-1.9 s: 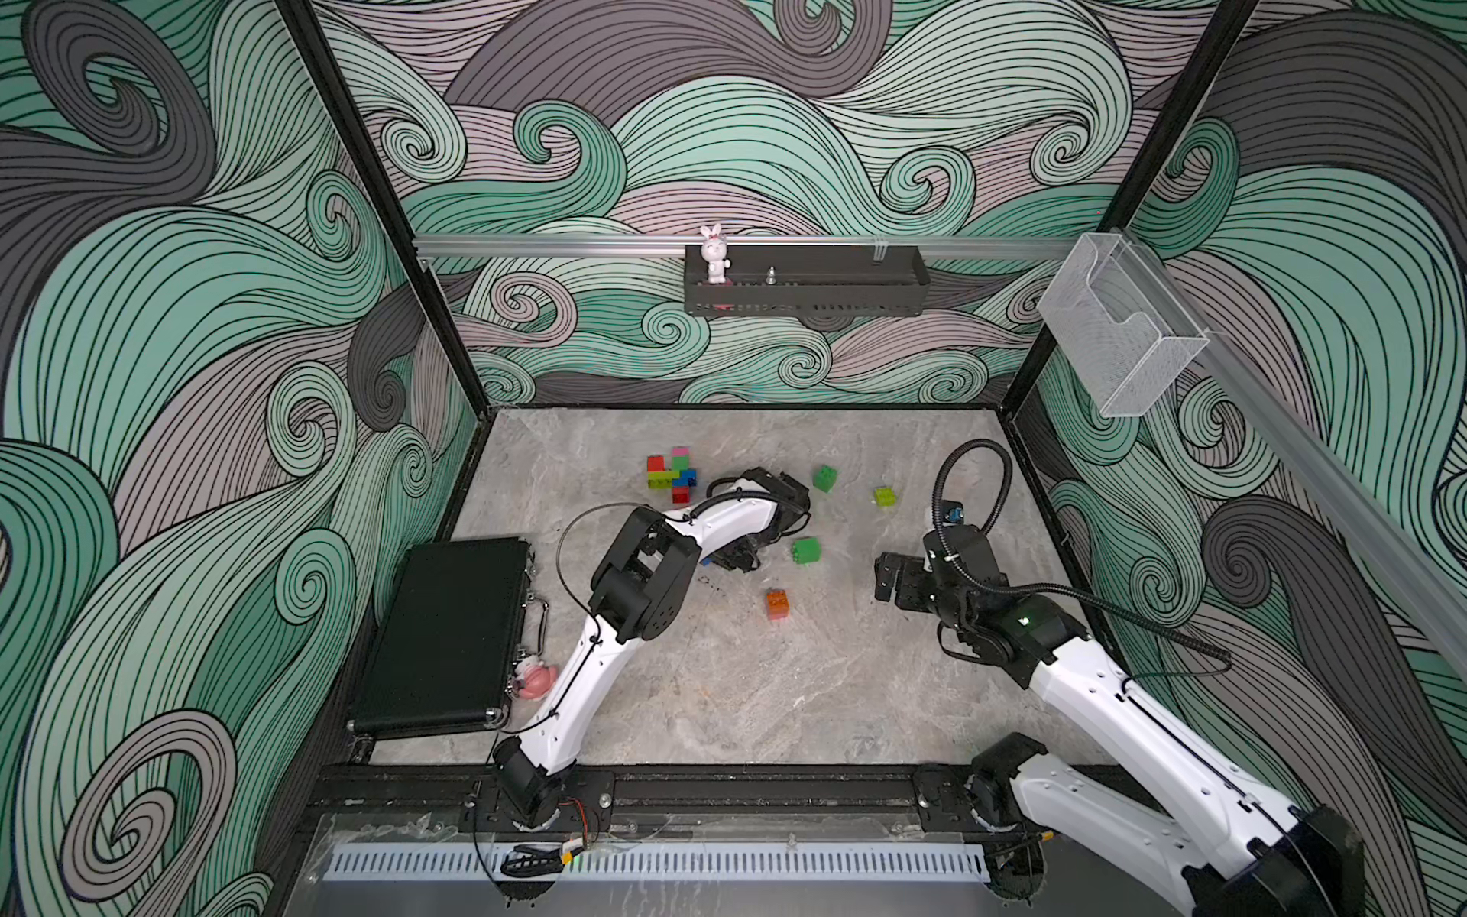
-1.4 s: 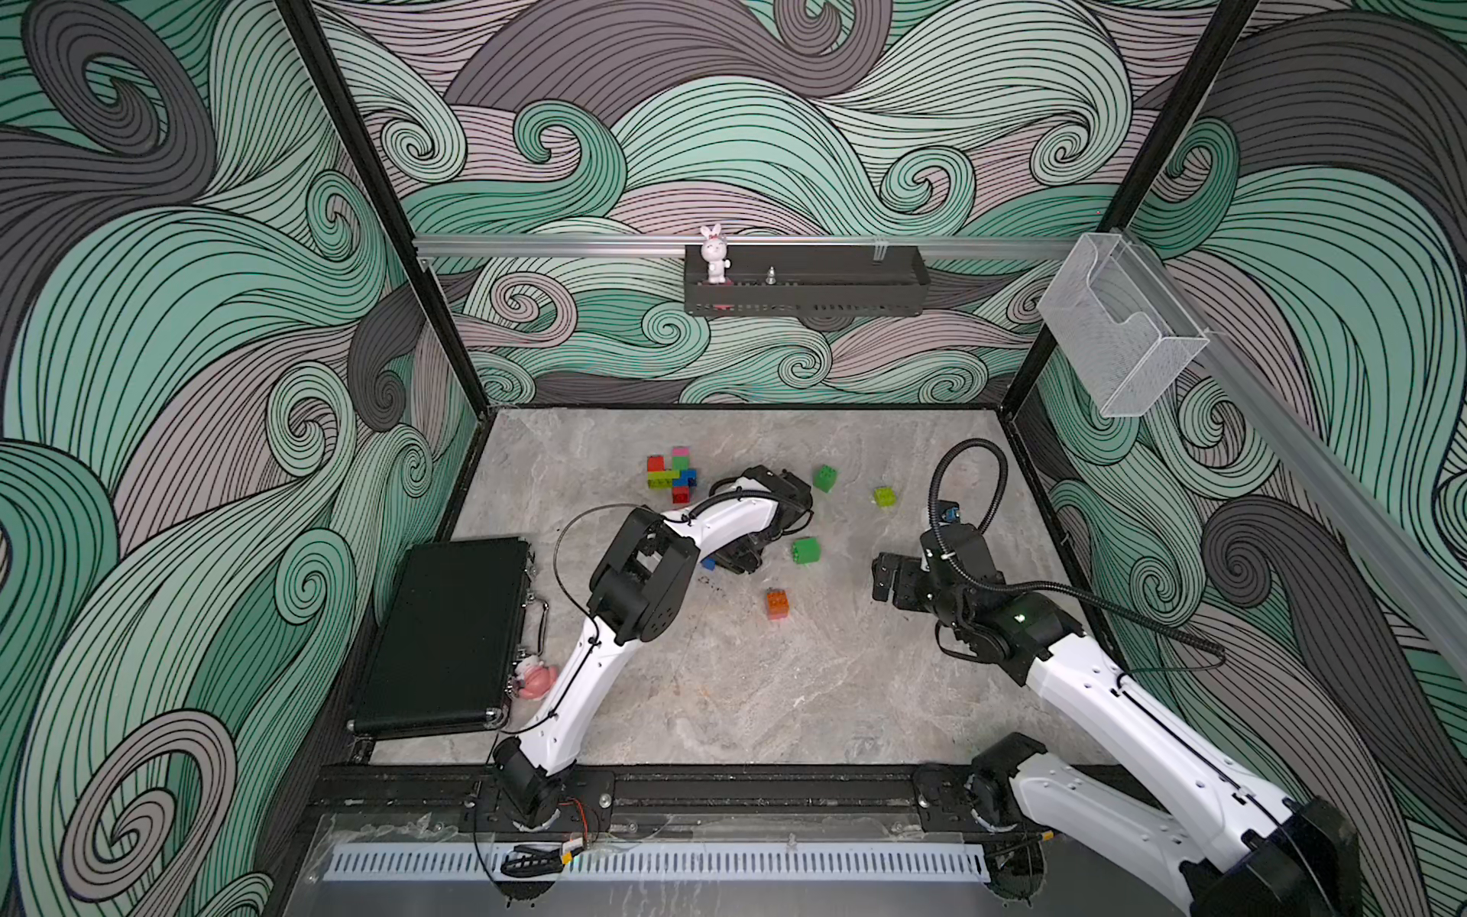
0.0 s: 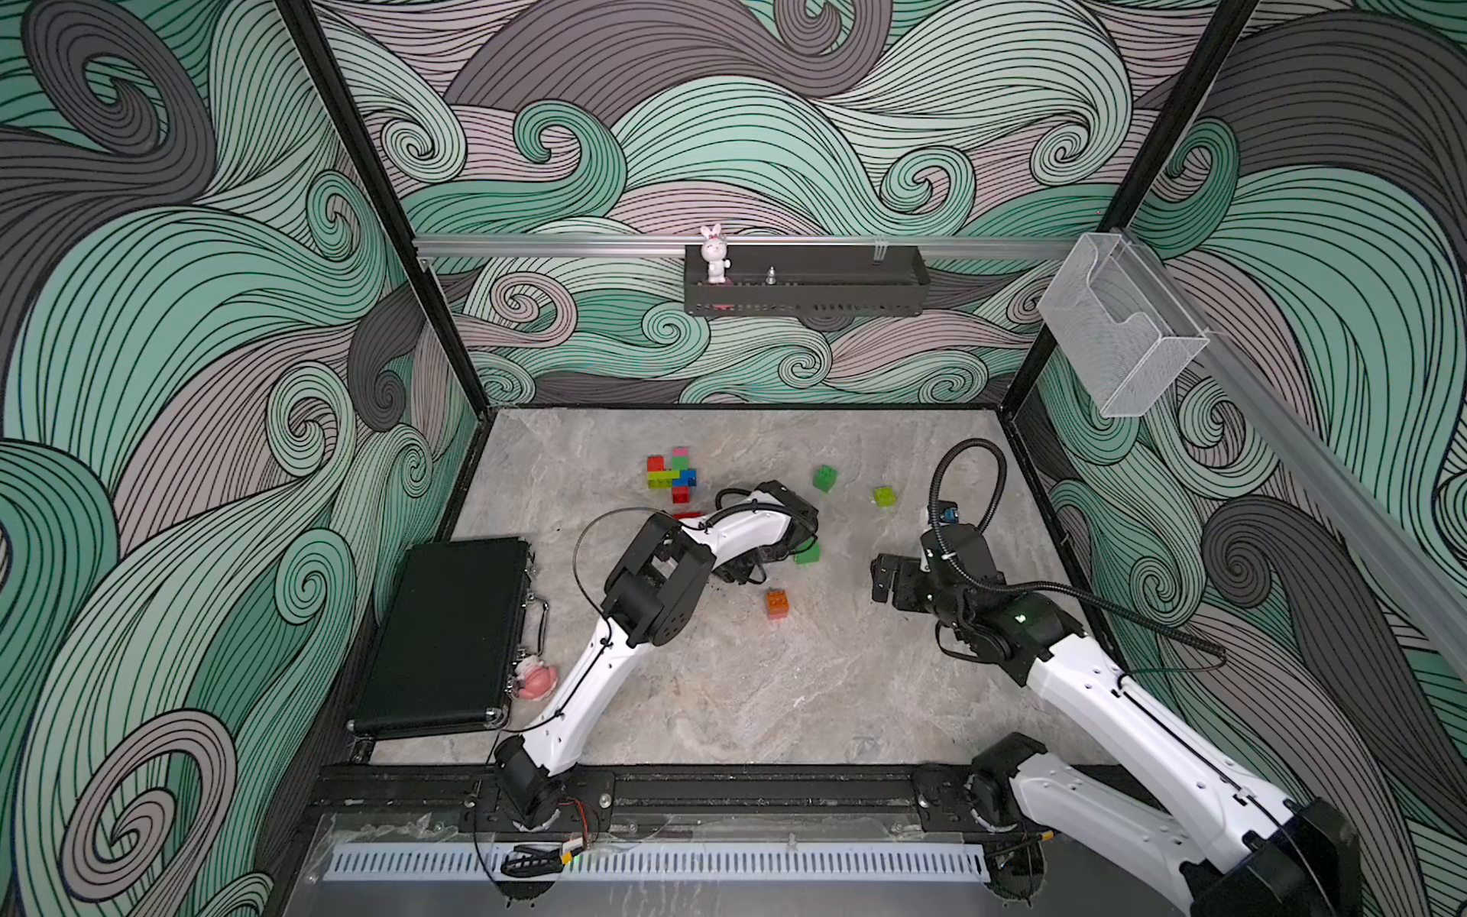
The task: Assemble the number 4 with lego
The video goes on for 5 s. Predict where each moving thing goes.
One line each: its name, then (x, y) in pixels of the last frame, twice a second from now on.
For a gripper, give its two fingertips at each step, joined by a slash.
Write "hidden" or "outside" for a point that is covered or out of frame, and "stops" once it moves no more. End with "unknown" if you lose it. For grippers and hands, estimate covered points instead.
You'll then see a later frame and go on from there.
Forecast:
robot's left gripper: (689, 553)/(703, 567) (700, 557)/(712, 569) (706, 557)/(724, 576) (681, 536)/(729, 549) (573, 562)/(631, 543) (550, 582)/(606, 554) (552, 581)/(607, 552) (554, 582)/(609, 554) (578, 583)/(633, 560) (664, 574)/(718, 567) (704, 597)/(755, 592)
robot's right gripper: (873, 565)/(933, 572) (872, 565)/(932, 572) (872, 566)/(932, 572) (828, 575)/(881, 565) (721, 586)/(750, 555) (710, 583)/(727, 558) (708, 575)/(720, 557) (711, 575)/(720, 562) (727, 569)/(738, 556) (811, 557)/(828, 553) (803, 606)/(820, 604)

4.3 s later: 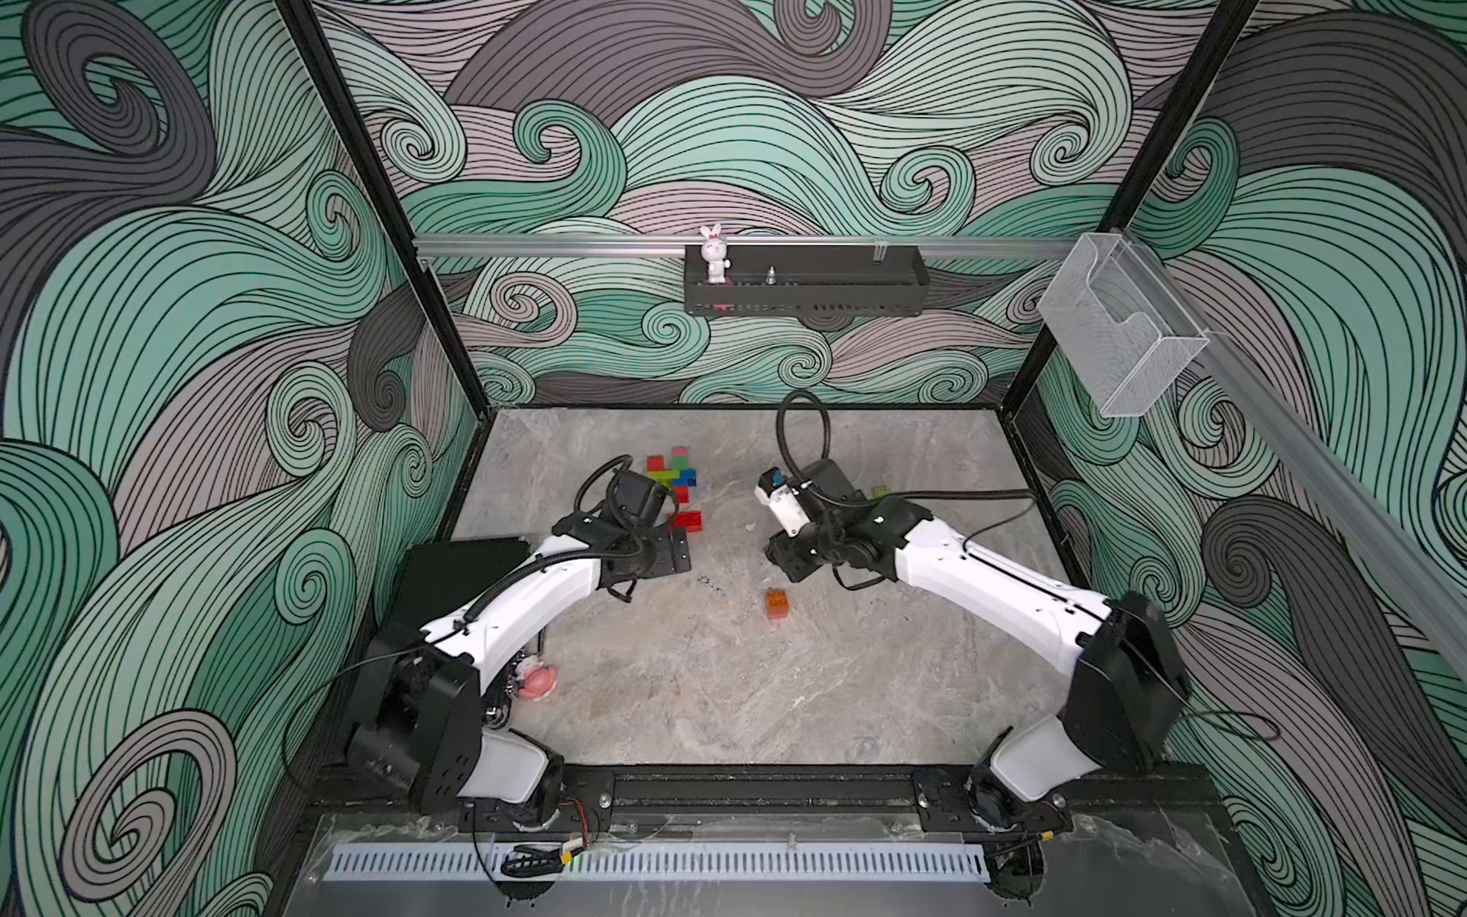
robot's left gripper: (627, 567)/(682, 555) (698, 589)/(750, 586) (704, 608)/(756, 601) (704, 611)/(756, 603) (703, 615)/(754, 607) (703, 616)/(754, 608) (703, 616)/(755, 608) (705, 616)/(756, 608) (705, 616)/(756, 608) (703, 609)/(755, 601) (648, 529)/(700, 519)
robot's right gripper: (769, 554)/(784, 544) (814, 593)/(832, 592) (783, 599)/(800, 597) (779, 600)/(796, 597) (780, 595)/(797, 592) (775, 583)/(792, 579) (778, 590)/(794, 586) (779, 592)/(795, 587) (777, 594)/(795, 588) (770, 591)/(808, 581) (793, 550)/(851, 541)

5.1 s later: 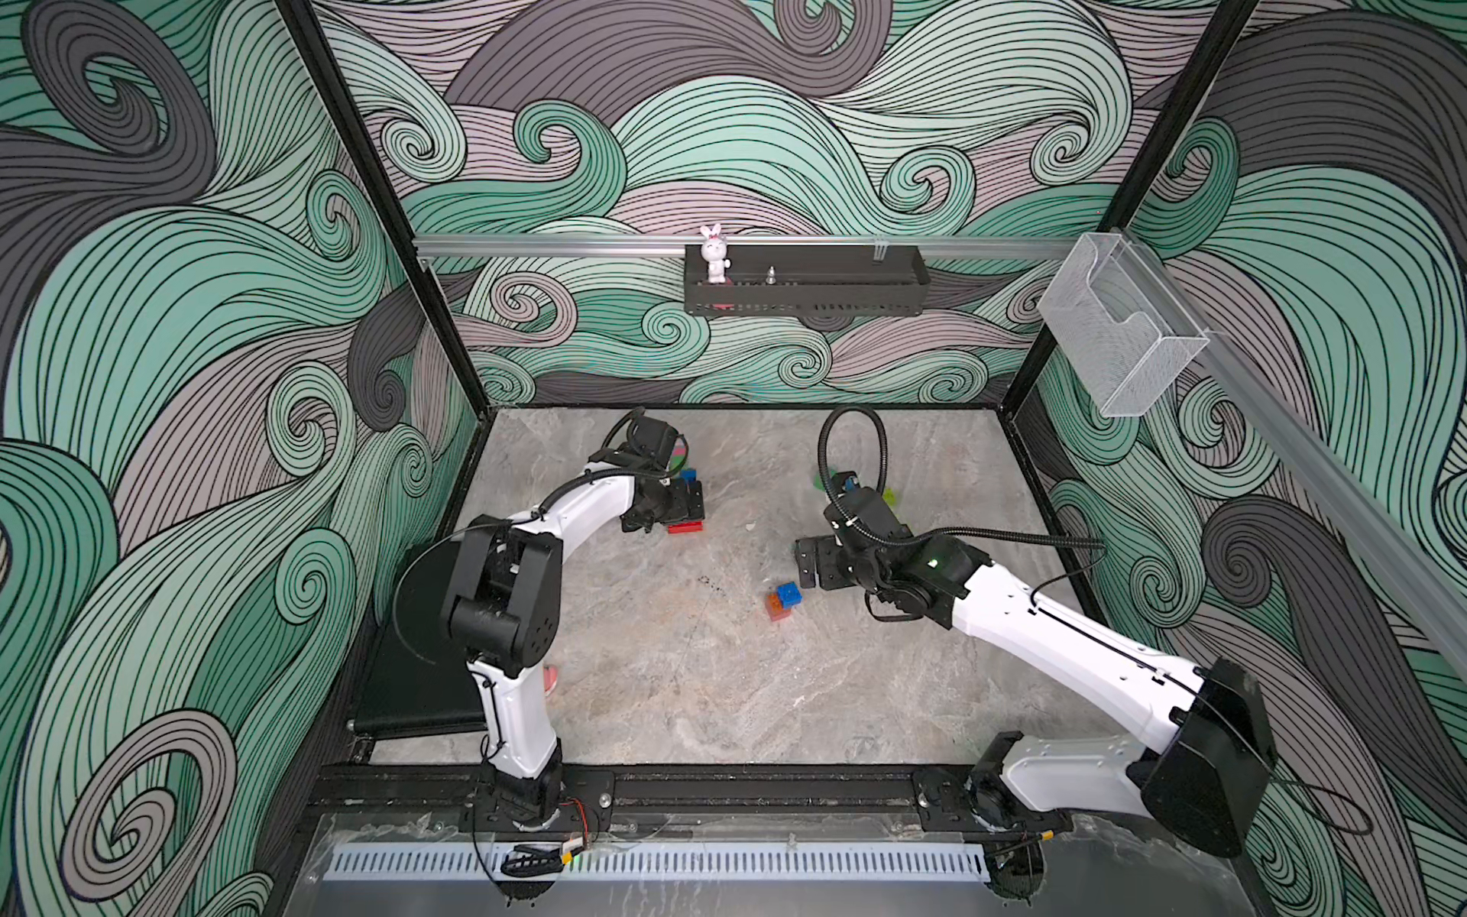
long red brick: (683, 523) (693, 528) (704, 530) (708, 527) (720, 524) (733, 520) (747, 517) (726, 541) hidden hidden hidden
robot's left gripper: (649, 521)/(699, 512) (679, 513)/(721, 510) (690, 540)/(725, 547) (695, 539)/(710, 544) (721, 526)/(734, 534) (752, 529)/(763, 542) (747, 521)/(759, 534) (626, 493)/(683, 496) (533, 540)/(593, 514) (536, 546)/(597, 521) (540, 547)/(600, 524)
robot's right gripper: (798, 553)/(856, 544) (815, 554)/(875, 544) (811, 557)/(869, 546) (808, 553)/(865, 543) (776, 531)/(811, 533) (758, 514)/(775, 521) (758, 510)/(765, 511) (730, 527)/(739, 520) (710, 548)/(717, 536) (703, 569)/(704, 556) (693, 570)/(693, 558)

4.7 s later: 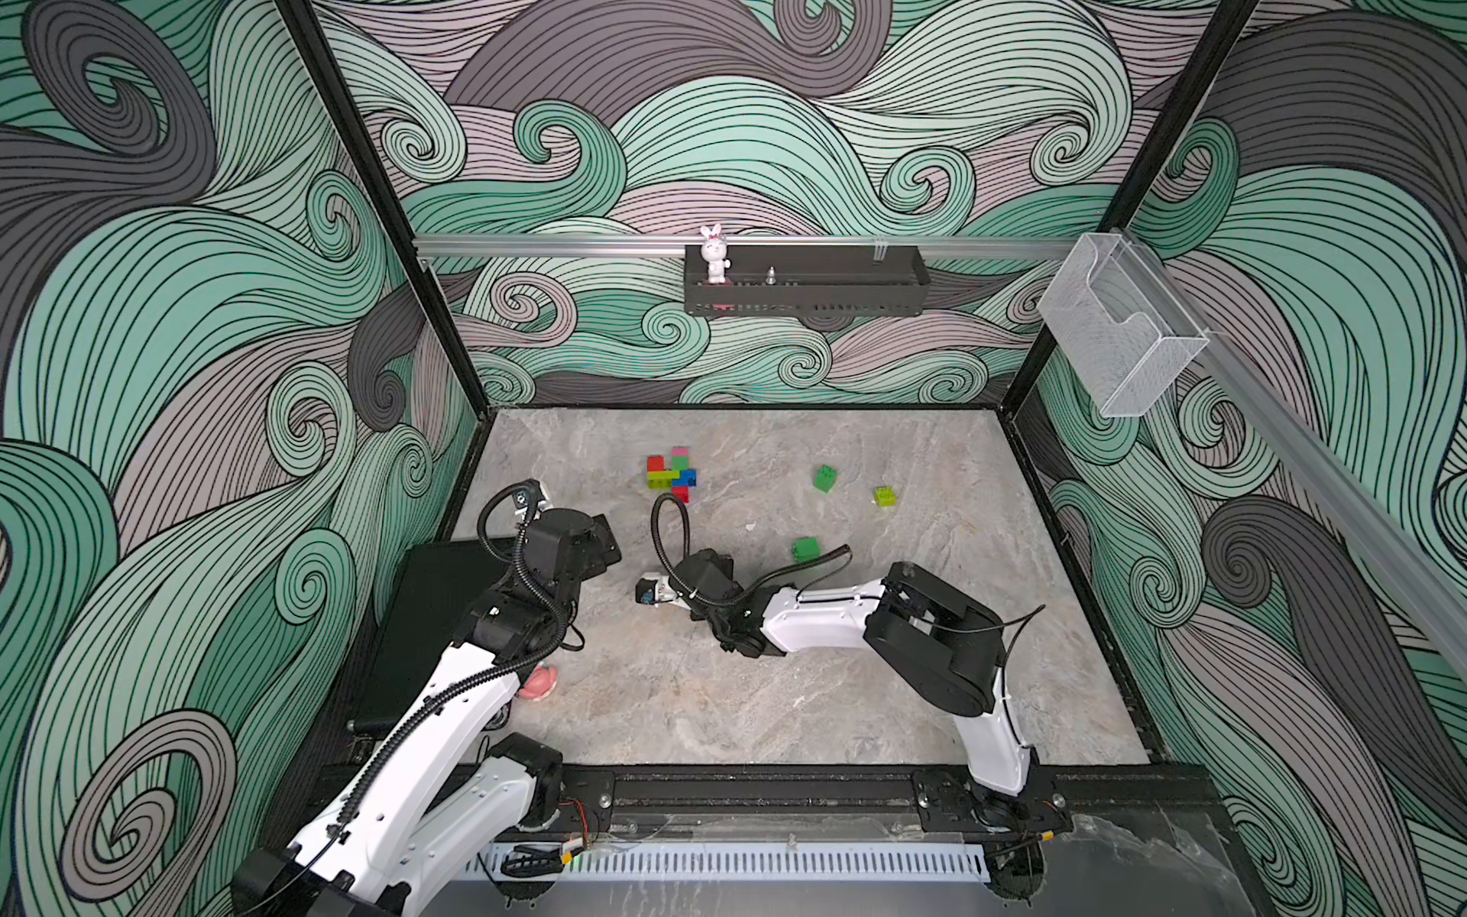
robot's left gripper: (537, 545)/(597, 521) (540, 548)/(600, 525) (542, 548)/(602, 526) (578, 552)/(633, 537) (666, 585)/(710, 590) (685, 580)/(711, 587) (692, 579)/(710, 584) (703, 582)/(718, 589) (747, 587)/(757, 602) stops
robot's right gripper: (697, 568)/(697, 556) (693, 573)/(693, 560) (696, 596)/(696, 568) (712, 554)/(749, 498) (829, 528)/(888, 522) (832, 527)/(890, 524) (832, 524)/(890, 521) (804, 565)/(854, 555) (788, 598)/(831, 593) (798, 581)/(814, 580) (790, 587)/(791, 588)

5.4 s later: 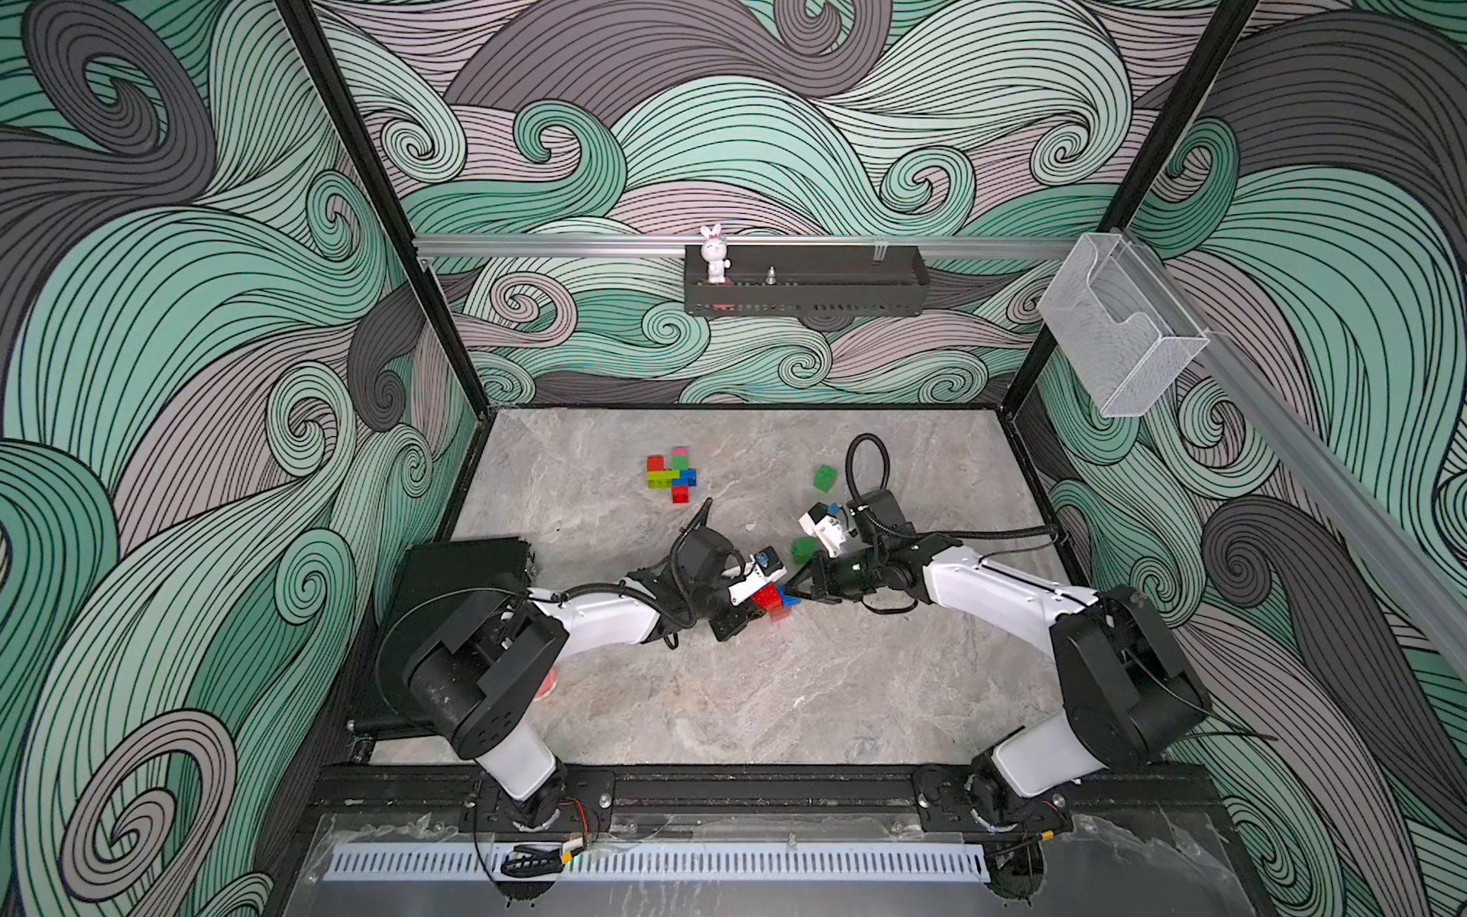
robot's left gripper: (755, 597)/(763, 613) (758, 599)/(765, 615) (758, 601)/(765, 617) (758, 601)/(765, 616) (761, 598)/(768, 613) (752, 586)/(772, 625) (737, 565)/(765, 612) (728, 559)/(758, 606) (713, 542)/(750, 586) (657, 507)/(713, 531) (626, 522)/(686, 537)
robot's right gripper: (784, 590)/(786, 590) (776, 591)/(778, 591) (773, 595)/(774, 595) (774, 595)/(775, 595) (774, 598)/(776, 599) (774, 597)/(775, 597) (771, 591)/(773, 592) (769, 580)/(778, 582) (774, 550)/(793, 555) (817, 495)/(855, 494) (801, 476)/(841, 463)

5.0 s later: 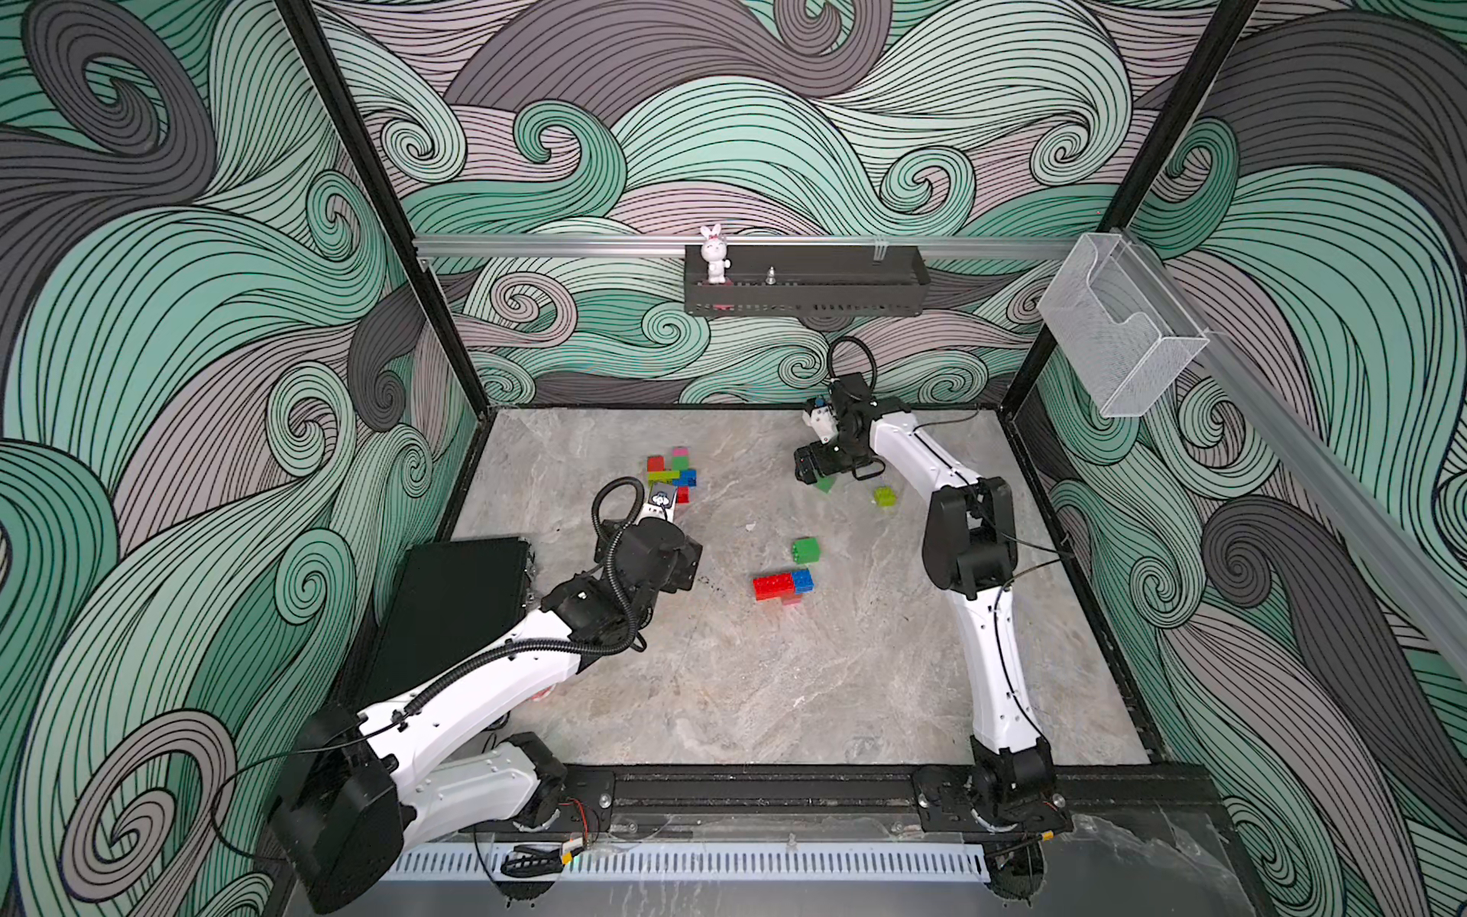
small green brick: (823, 477) hidden hidden hidden hidden hidden (846, 552) hidden hidden hidden hidden
robot's left gripper: (626, 523)/(685, 539) (623, 527)/(682, 543) (621, 529)/(680, 545) (620, 533)/(678, 548) (616, 533)/(674, 543) (640, 533)/(698, 546) (689, 532)/(743, 542) (695, 552)/(749, 556) (691, 562)/(744, 560) stops
robot's right gripper: (800, 475)/(839, 462) (808, 489)/(829, 482) (812, 488)/(832, 481) (814, 484)/(827, 480) (830, 481)/(846, 478) (859, 519)/(877, 518) (839, 554)/(857, 553) (813, 573)/(831, 570) (790, 580)/(807, 574) stops

